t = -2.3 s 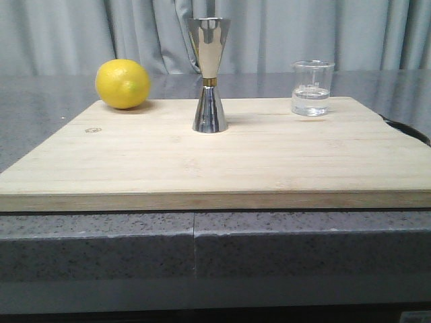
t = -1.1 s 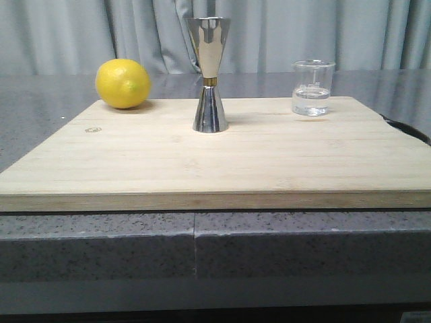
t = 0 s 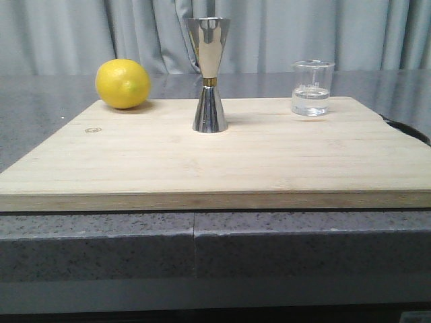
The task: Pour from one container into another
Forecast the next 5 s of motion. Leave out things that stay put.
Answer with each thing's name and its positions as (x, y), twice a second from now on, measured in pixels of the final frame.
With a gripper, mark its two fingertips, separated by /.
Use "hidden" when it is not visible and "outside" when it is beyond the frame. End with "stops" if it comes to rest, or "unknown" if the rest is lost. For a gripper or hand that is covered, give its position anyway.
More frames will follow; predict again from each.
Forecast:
robot's left gripper: outside outside outside outside outside outside outside (65, 21)/(80, 20) (146, 73)/(158, 82) (199, 80)/(212, 90) (226, 77)/(239, 86)

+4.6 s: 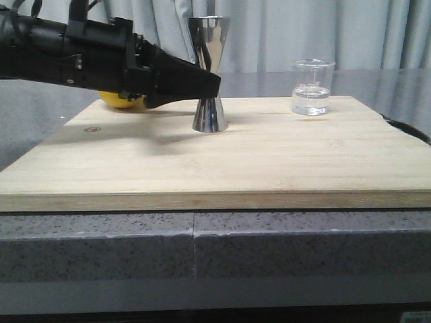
steel double-cone jigger: (209, 75) (209, 75) (209, 75) (210, 73) (211, 73) (211, 73) (211, 70) (212, 60) (213, 57) stops
robot's left gripper: (208, 79)/(221, 89) (227, 77)/(238, 85) (230, 76)/(237, 81) (232, 74)/(238, 78) (234, 71)/(240, 76) (234, 72)/(239, 75) (235, 72)/(239, 76) (237, 58)/(241, 61) stops
robot's right gripper: outside outside outside outside outside outside outside outside outside outside (327, 25)/(377, 23)

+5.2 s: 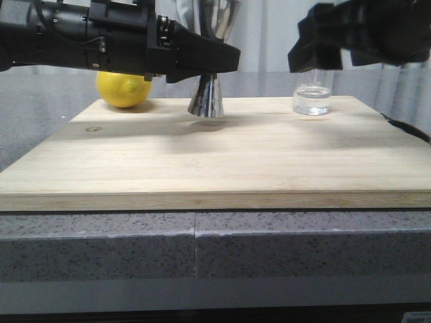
small clear glass beaker: (312, 87) (312, 87) (312, 87) (312, 87) (312, 87) (312, 71) (310, 44) (309, 17) hidden hidden hidden
robot's right gripper: (300, 47)/(347, 43) (285, 73)/(329, 68) (281, 83)/(323, 78) (283, 86)/(324, 84) (285, 81)/(324, 80) (290, 81)/(318, 80) (291, 45)/(320, 42) (285, 11)/(313, 1) outside outside outside

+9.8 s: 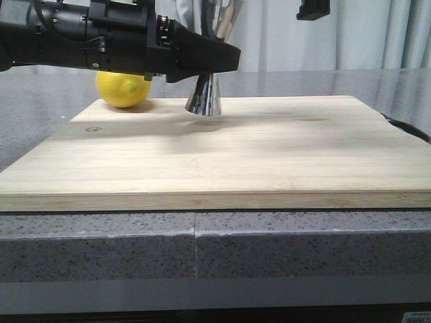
small clear glass beaker: hidden hidden hidden hidden (362, 1) (358, 45) (345, 79) (342, 79) (341, 85) stops
robot's right gripper: outside outside outside outside (335, 1)/outside (335, 47)/(353, 42) (324, 79)/(341, 76) (320, 82)/(337, 79) (318, 87)/(338, 83) (319, 93)/(347, 88) (347, 75)/(379, 72)

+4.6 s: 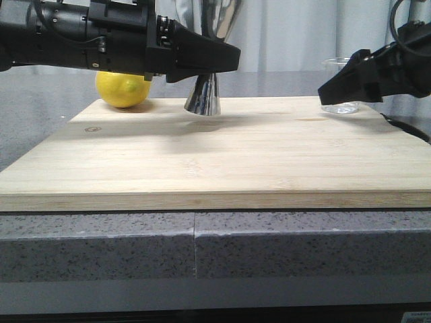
robot's left gripper: (238, 57)/(242, 60) (238, 57)/(242, 60) (238, 57)/(242, 60) (238, 57)/(242, 60) (238, 57)/(242, 60) (238, 57)/(242, 60) (238, 57)/(242, 60) (238, 57)/(242, 60) (232, 65)/(237, 69) (235, 62)/(239, 65) (237, 59)/(241, 63)
robot's right gripper: (324, 92)/(353, 88) (355, 61)/(390, 61) outside outside outside stops

